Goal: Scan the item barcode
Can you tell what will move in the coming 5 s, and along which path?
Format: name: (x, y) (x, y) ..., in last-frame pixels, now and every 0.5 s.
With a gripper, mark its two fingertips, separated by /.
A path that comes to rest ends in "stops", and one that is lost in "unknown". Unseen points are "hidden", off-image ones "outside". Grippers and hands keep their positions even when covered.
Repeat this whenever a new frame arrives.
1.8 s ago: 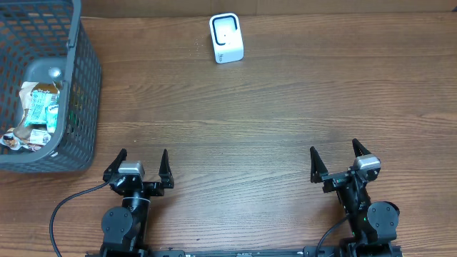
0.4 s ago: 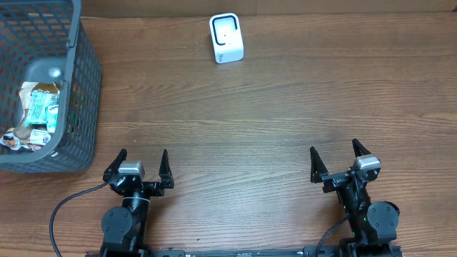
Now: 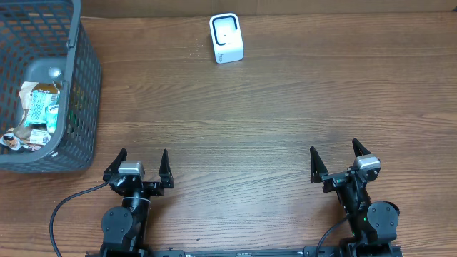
robot's left gripper: (126, 151)/(163, 150) (126, 151)/(163, 150) (126, 151)/(163, 150) (126, 151)/(163, 150) (126, 151)/(163, 150) (126, 151)/(163, 150) (126, 151)/(163, 150) (126, 151)/(163, 150) (123, 147)/(162, 147) (111, 139)/(154, 141) (79, 151)/(134, 168)

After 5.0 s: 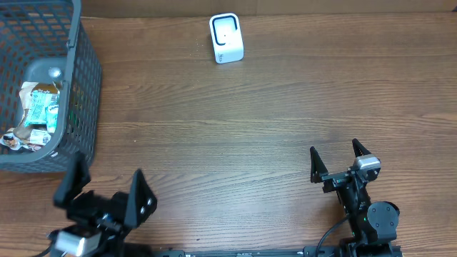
robot's left gripper: (79, 151)/(134, 168) (59, 132)/(128, 156) (132, 69)/(180, 93) (159, 68)/(197, 85) (161, 72)/(199, 88) (167, 80)/(196, 90) (183, 88)/(191, 90) (190, 97)/(190, 97) (176, 86)/(176, 86) (110, 47)/(147, 45) outside/(55, 13)

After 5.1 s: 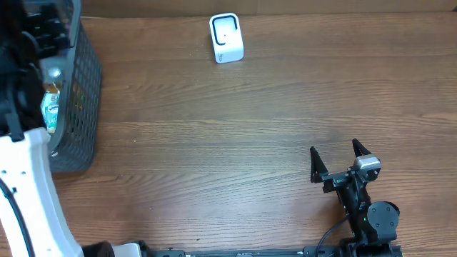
yellow bottle with silver cap: (65, 84) (65, 84) (65, 84) (65, 84) (65, 84) (66, 85) (56, 75) (23, 21) (94, 23) (190, 51) (239, 75)
robot's left gripper: outside/(38, 16) outside/(29, 54) (30, 72)/(63, 69) (51, 83)/(74, 80) (52, 84)/(70, 81) (56, 83)/(72, 81) (55, 80)/(66, 78) outside (73, 11)/(88, 7) (170, 33)/(184, 31) (231, 58)/(244, 57)

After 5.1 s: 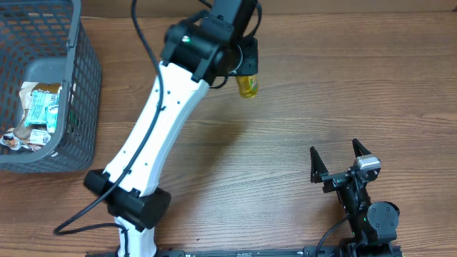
yellow bottle with silver cap: (246, 80) (261, 96) (284, 98) hidden hidden hidden hidden hidden (281, 108) stops
robot's left gripper: (235, 61)/(248, 60) (254, 81)/(266, 79) (275, 84)/(287, 83) (278, 88)/(289, 87) (279, 89)/(291, 89) (278, 94)/(289, 94) (274, 97)/(291, 97) (268, 97)/(295, 99) (253, 62)/(289, 64) (151, 42)/(192, 32) (41, 55)/(82, 26)

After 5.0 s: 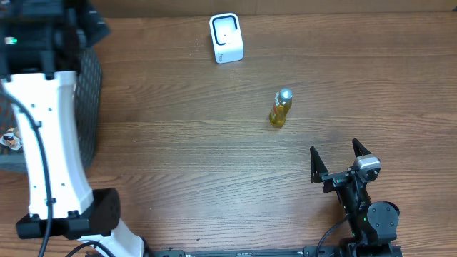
robot's left gripper: (41, 55)/(82, 26) outside/(14, 56) (27, 112)/(62, 87) (34, 126)/(68, 102) (25, 121)/(59, 95) (22, 125)/(57, 98) (38, 139)/(67, 113) (53, 140)/(81, 117) (58, 137)/(77, 122) (51, 137)/(77, 117) (48, 135)/(76, 113)

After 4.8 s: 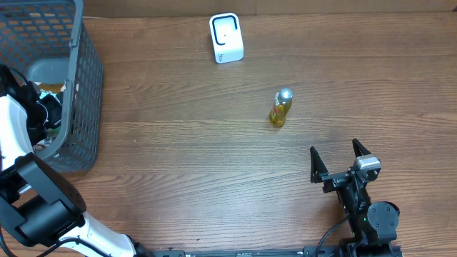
white jar with green lid: hidden hidden (57, 111) (19, 63) (132, 77) (222, 91) (223, 104) (223, 118) (225, 126) (229, 127) (233, 128)
small teal tissue pack: (56, 126) hidden (46, 119) (9, 81) (102, 166) (176, 233) stops
robot's left gripper: (47, 135)/(76, 113) (55, 132)/(79, 114) (40, 116)/(61, 102) outside/(18, 46) (153, 58)/(181, 53) (212, 78)/(238, 79) (210, 97)/(234, 95) (210, 119)/(229, 110) (213, 122)/(231, 111) (215, 123)/(233, 112) (221, 124)/(238, 112)

